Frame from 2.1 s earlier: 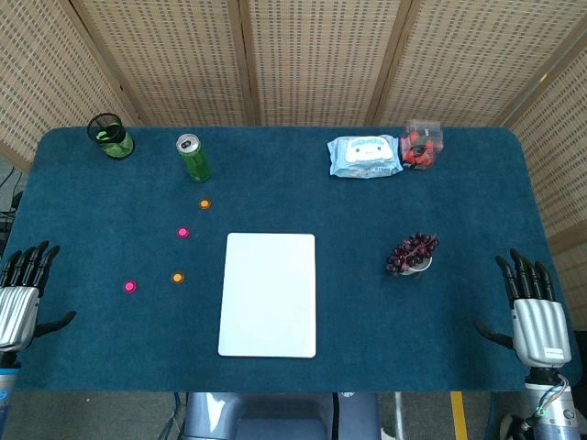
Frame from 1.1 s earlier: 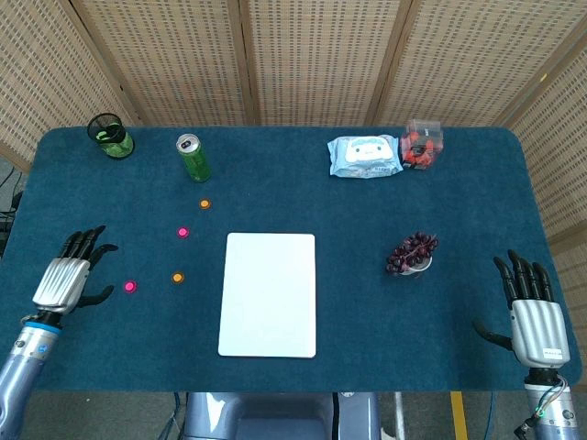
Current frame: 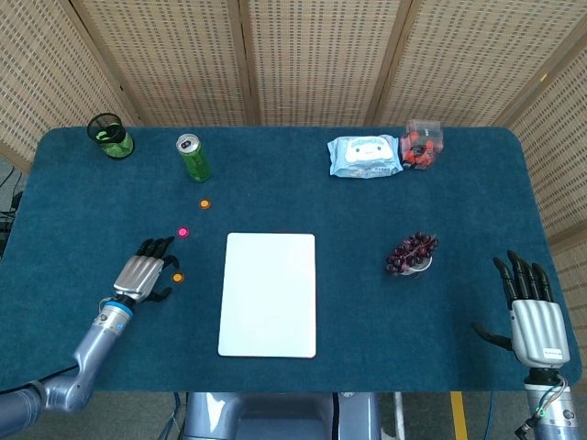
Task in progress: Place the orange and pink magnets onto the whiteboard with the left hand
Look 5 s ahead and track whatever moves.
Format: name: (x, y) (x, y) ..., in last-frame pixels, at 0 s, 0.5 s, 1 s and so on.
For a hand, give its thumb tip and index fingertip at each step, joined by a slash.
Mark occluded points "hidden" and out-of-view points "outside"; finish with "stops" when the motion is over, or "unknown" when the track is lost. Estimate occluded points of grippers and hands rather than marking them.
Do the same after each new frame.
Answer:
orange round magnet: (178, 278) (178, 278) (177, 277) (209, 258) (245, 252) (257, 254) stops
left robot hand: (171, 289)/(177, 268) (176, 283)/(179, 271) (175, 282)/(178, 270) (207, 264)/(211, 251) (242, 259)/(249, 240) (246, 253)/(258, 217) (223, 238)/(232, 195) (198, 223)/(198, 183) (207, 221)/(216, 200) (208, 212)/(221, 203) (214, 216)/(228, 208)

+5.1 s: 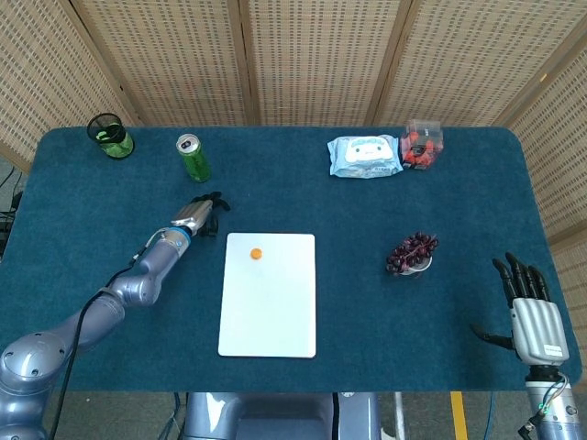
orange round magnet: hidden hidden hidden (202, 235) (202, 235) (202, 235) (202, 235) (213, 235) (243, 251) (256, 272) (255, 278)
left robot hand: (216, 217)/(229, 209) (210, 232)/(225, 227) (207, 247)/(220, 230) (197, 245)/(206, 209) (191, 241)/(197, 216) (196, 242)/(201, 225) (199, 242)/(204, 228) (210, 241)/(215, 229) (239, 258)/(247, 244) (252, 280)/(260, 267) (252, 284)/(259, 272)

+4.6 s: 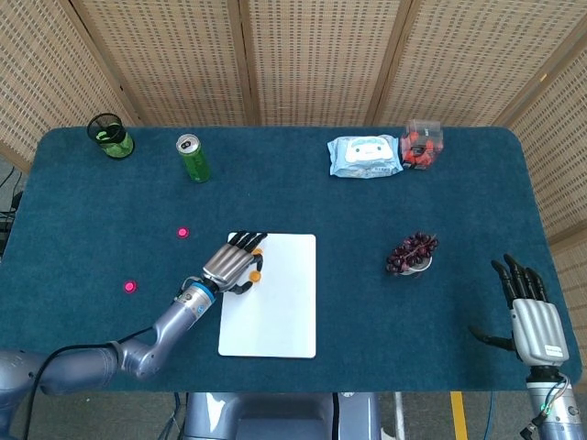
left robot hand: (251, 283)/(259, 270) (252, 285)/(259, 272) (250, 287)/(257, 274) (247, 288)/(260, 266) (232, 271)/(245, 246) (189, 246)/(198, 219) (179, 241)/(185, 218) (181, 241)/(185, 222) (183, 240)/(186, 226) (181, 239)/(182, 226) (192, 238)/(195, 225)

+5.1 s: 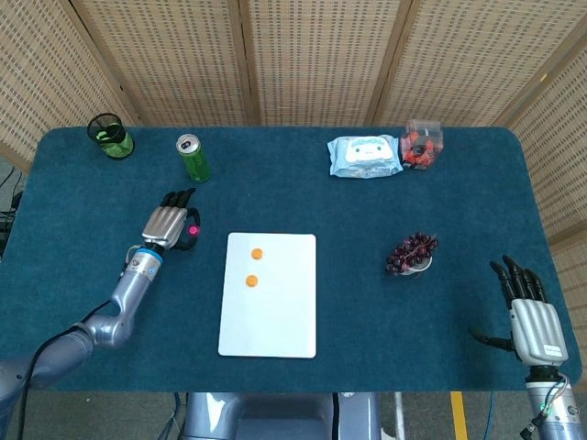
pink round magnet: (194, 230) (227, 253) (232, 262) (236, 265) stops
left robot hand: (195, 237)/(198, 225) (227, 261)/(233, 248) (232, 270)/(239, 257) (238, 273)/(243, 260) (238, 272)/(248, 251) (203, 276)/(215, 246) (150, 292)/(159, 261) (123, 295)/(130, 267) (122, 297)/(128, 273) (127, 296)/(131, 277) (129, 295)/(133, 279)

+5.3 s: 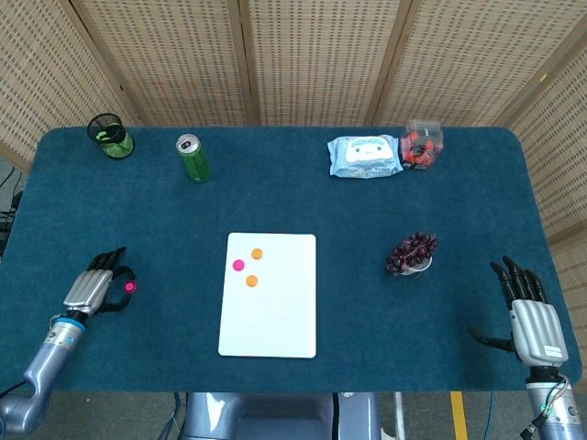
pink round magnet: (130, 287) (130, 288) (132, 281) (179, 260) (227, 260) (264, 266) (271, 265) stops
left robot hand: (129, 294)/(133, 280) (129, 296)/(133, 282) (132, 289)/(136, 274) (178, 267)/(183, 253) (226, 268)/(231, 254) (264, 273)/(269, 259) (270, 272)/(275, 259) (272, 273)/(276, 260) (273, 274)/(282, 254) (241, 268)/(250, 229) (187, 257)/(192, 192)

